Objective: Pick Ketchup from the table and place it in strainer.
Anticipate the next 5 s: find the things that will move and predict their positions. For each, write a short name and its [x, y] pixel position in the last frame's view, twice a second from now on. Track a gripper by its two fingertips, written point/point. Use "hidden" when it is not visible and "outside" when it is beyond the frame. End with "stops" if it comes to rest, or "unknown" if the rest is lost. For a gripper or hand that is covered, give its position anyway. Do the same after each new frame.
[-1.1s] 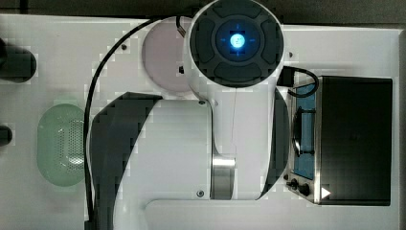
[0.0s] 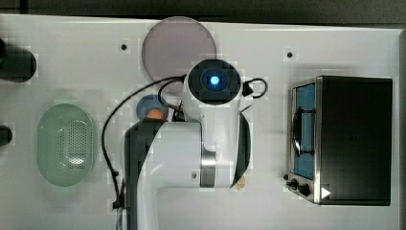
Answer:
red ketchup bottle: hidden hidden hidden [193, 137] [196, 133] hidden hidden [139, 114] [109, 127] [79, 140] [71, 144]
gripper: [221, 134]/[187, 126] [216, 132]/[186, 134] [213, 132]/[185, 135] [211, 143]/[186, 146] [207, 141]/[189, 143] [212, 136]/[191, 139] [199, 118]/[173, 121] [140, 134]/[114, 137] [72, 150]/[47, 153] [67, 155]/[37, 154] [82, 158]/[50, 155]

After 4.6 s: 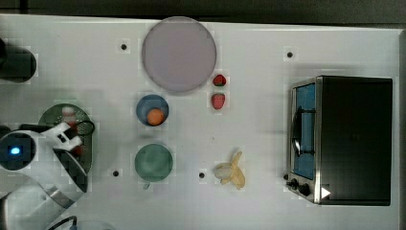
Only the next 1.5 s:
gripper: [78, 159]/[46, 157] [79, 150]/[46, 145] [109, 108]/[72, 93] [221, 118]/[193, 86]

